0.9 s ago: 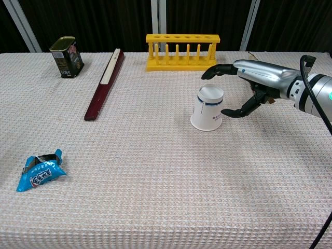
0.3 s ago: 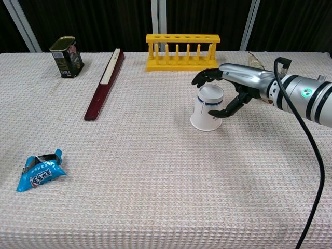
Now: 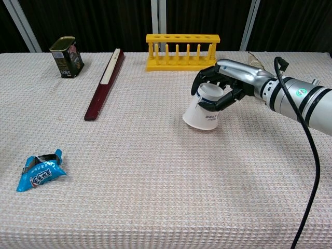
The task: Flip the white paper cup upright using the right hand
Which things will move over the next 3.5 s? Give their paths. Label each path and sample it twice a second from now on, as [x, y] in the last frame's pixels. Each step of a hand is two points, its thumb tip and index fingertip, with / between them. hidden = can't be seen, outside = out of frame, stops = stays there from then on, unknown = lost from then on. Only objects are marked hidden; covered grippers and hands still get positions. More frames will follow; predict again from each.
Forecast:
white paper cup: [204, 107] [201, 106] [216, 102] [216, 102] [213, 101] [199, 96] [198, 99] [198, 100]
five-fingered robot hand: [199, 104]/[192, 93] [205, 90]/[194, 89] [235, 115]/[218, 72] [225, 119]/[206, 74] [197, 110]/[189, 92] [187, 96]/[181, 77] [193, 106]/[187, 72] [251, 101]/[240, 48]

